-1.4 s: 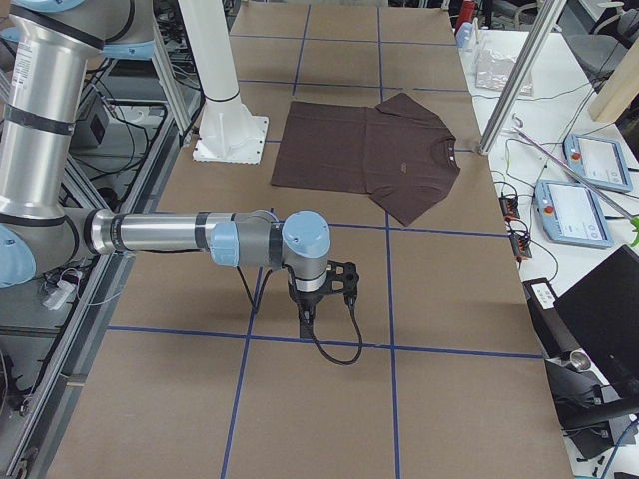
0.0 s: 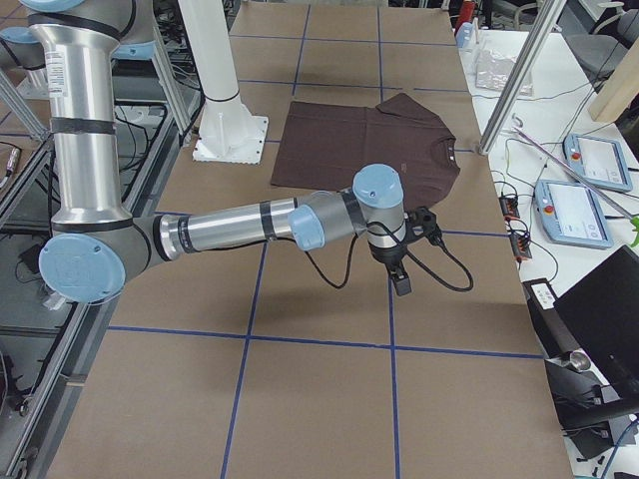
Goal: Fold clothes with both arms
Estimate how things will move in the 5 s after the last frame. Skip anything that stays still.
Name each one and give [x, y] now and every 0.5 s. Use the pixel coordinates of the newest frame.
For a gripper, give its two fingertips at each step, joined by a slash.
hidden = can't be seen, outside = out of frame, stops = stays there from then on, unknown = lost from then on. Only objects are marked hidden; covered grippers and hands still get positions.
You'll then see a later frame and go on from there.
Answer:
robot's right gripper: [388, 261]/[403, 291] [412, 219]/[424, 246] [414, 185]/[418, 207] [413, 197]/[414, 213] [406, 207]/[408, 221] [405, 212]/[406, 225] [405, 214]/[406, 227] [408, 215]/[408, 216] [414, 190]/[414, 190] [410, 164]/[409, 164] [412, 159]/[411, 167]

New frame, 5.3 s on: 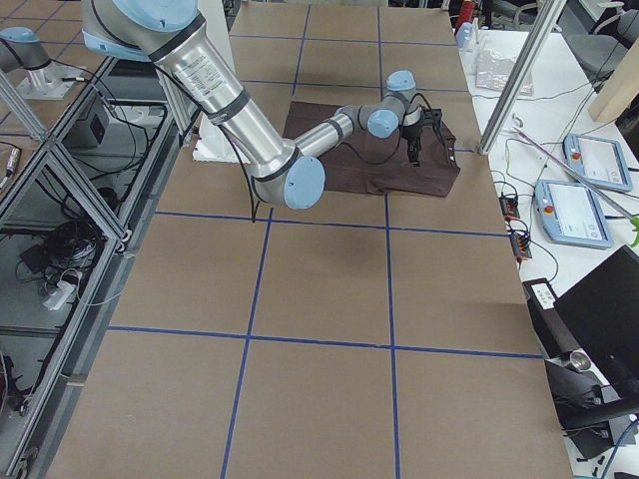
robot's left gripper: outside outside [396, 7]/[392, 12] [405, 47]/[405, 53] [404, 78]/[405, 84] [400, 88]/[401, 95] [400, 92]/[401, 98] [402, 94]/[402, 99] [403, 97]/[403, 97] [408, 98]/[408, 98] [407, 108]/[407, 108]
robot's right gripper: [418, 152]/[416, 166] [420, 158]/[422, 180] [412, 197]/[419, 225] [402, 232]/[412, 262] stops

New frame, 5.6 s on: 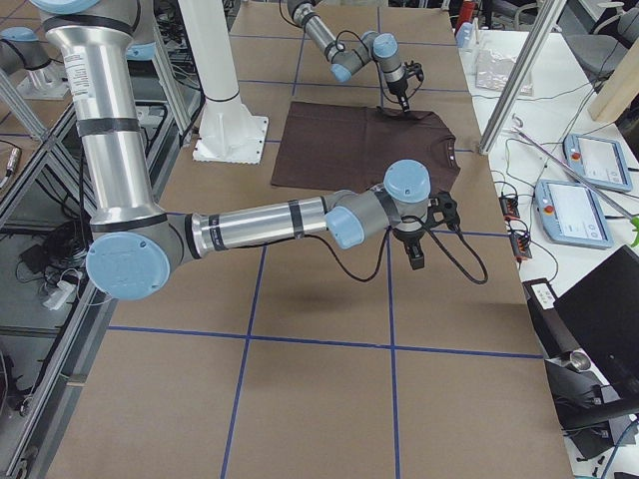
robot's left gripper: [407, 115]/[407, 115] [401, 108]/[401, 115] [384, 94]/[381, 104] [351, 94]/[347, 101] [313, 99]/[312, 104] [293, 104]/[294, 108] stops
robot's right gripper: [404, 232]/[414, 263] [402, 220]/[409, 250] [376, 181]/[376, 207] [333, 156]/[325, 178] [293, 151]/[284, 171] [288, 151]/[278, 171] [288, 151]/[278, 171] [288, 151]/[278, 171] [288, 151]/[279, 171] [288, 151]/[279, 171] [284, 155]/[275, 173]

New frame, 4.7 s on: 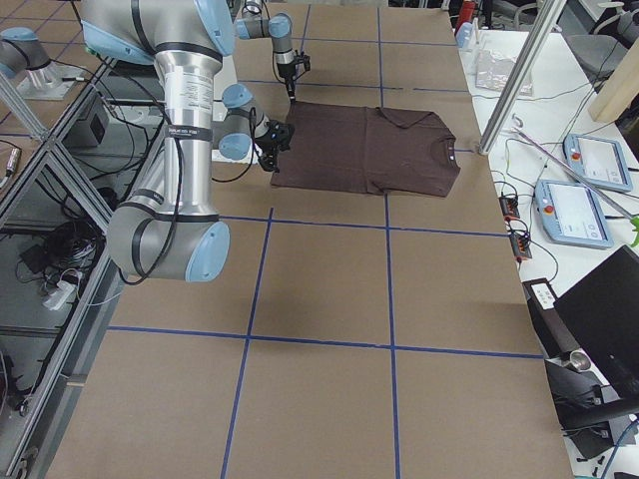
dark brown t-shirt: [363, 151] [363, 150] [363, 150] [362, 149] [361, 149] [361, 148] [354, 144] [342, 137] [344, 136] [356, 139] [365, 141]
robot's left gripper: [293, 105]/[293, 105] [293, 104]/[293, 104] [292, 103]/[292, 104] [292, 103]/[292, 103] [292, 102]/[292, 103] [292, 102]/[292, 102] [280, 74]/[280, 75] [274, 52]/[274, 52] [305, 52]/[305, 52] [342, 55]/[342, 55] [369, 71]/[369, 71]
robot's right gripper: [288, 151]/[278, 172] [281, 160]/[272, 176] [278, 172]/[270, 184] [277, 176]/[269, 188] [276, 177]/[274, 181] [277, 177]/[276, 177] [269, 150]/[269, 150] [264, 130]/[263, 130] [295, 123]/[294, 124] [331, 129]/[331, 129] [365, 143]/[365, 143]

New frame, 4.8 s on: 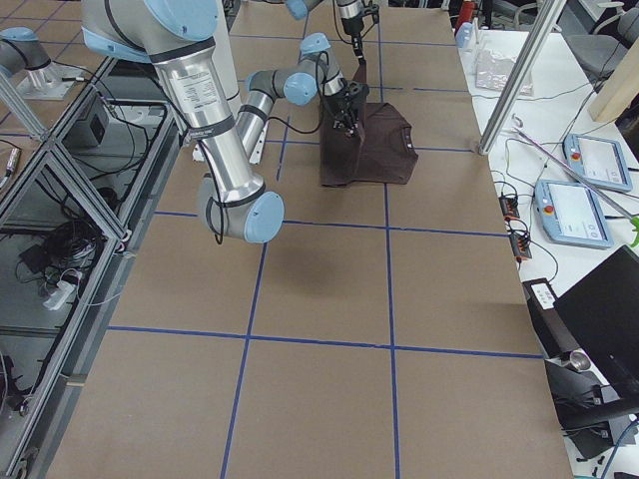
dark brown t-shirt: [364, 141] [365, 142] [365, 143] [365, 144] [365, 144] [365, 144] [365, 144] [365, 144] [365, 144] [374, 138] [385, 130]
robot's left gripper: [361, 64]/[361, 64] [379, 87]/[379, 87] [382, 96]/[382, 96] [382, 97]/[382, 97] [377, 83]/[374, 93] [346, 88]/[345, 95] [329, 101]/[329, 105] [326, 102]/[326, 106] [325, 105]/[325, 105] [334, 100]/[334, 100] [385, 85]/[385, 85]
robot's right gripper: [355, 136]/[354, 137] [384, 160]/[384, 160] [391, 172]/[390, 172] [392, 176]/[389, 179] [389, 162]/[382, 177] [383, 156]/[376, 175] stops

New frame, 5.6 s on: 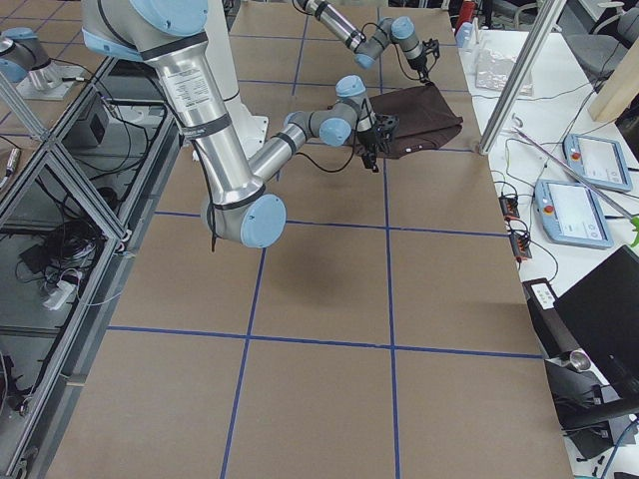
dark brown t-shirt: [398, 122] [400, 122] [400, 122] [400, 122] [400, 122] [400, 122] [399, 122] [398, 122] [396, 122] [380, 135] [365, 147]
robot's left gripper: [429, 86]/[429, 86] [430, 74]/[428, 82] [423, 67]/[419, 79] [422, 68]/[418, 80] [421, 69]/[417, 81] [421, 69]/[417, 82] [421, 69]/[417, 82] [421, 70]/[416, 82] [420, 72]/[415, 84] [418, 75]/[413, 87] [416, 77]/[412, 89]
robot's right gripper: [383, 152]/[376, 171] [386, 143]/[378, 162] [390, 132]/[382, 149] [387, 138]/[382, 149] [386, 144]/[382, 153] [385, 146]/[381, 154] [385, 149]/[382, 155] [384, 153]/[384, 153] [378, 147]/[378, 148] [338, 154]/[337, 155] [321, 164]/[321, 165]

